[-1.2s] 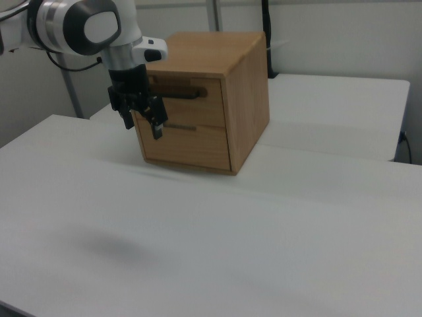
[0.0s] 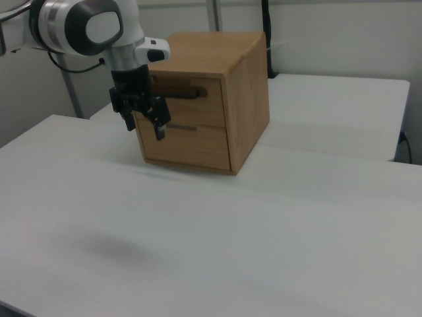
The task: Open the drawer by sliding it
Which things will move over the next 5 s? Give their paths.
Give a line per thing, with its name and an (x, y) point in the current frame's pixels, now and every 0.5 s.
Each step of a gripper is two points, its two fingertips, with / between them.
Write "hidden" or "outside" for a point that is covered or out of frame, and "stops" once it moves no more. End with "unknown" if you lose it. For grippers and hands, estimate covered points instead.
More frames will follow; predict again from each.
wooden drawer with black handle: (179, 99) (179, 99) (179, 99) (179, 99) (179, 99) (179, 99) (172, 110) (164, 120) (158, 127) (154, 130) (154, 130)
gripper: (160, 138)/(134, 130) (158, 136)/(131, 128) (161, 121)/(156, 98) (176, 111)/(183, 85) (172, 105)/(175, 84) (168, 103)/(169, 96) (166, 104)/(167, 99) (146, 123)/(146, 117) (133, 135)/(134, 130) (125, 144)/(126, 126) (107, 151)/(92, 125)

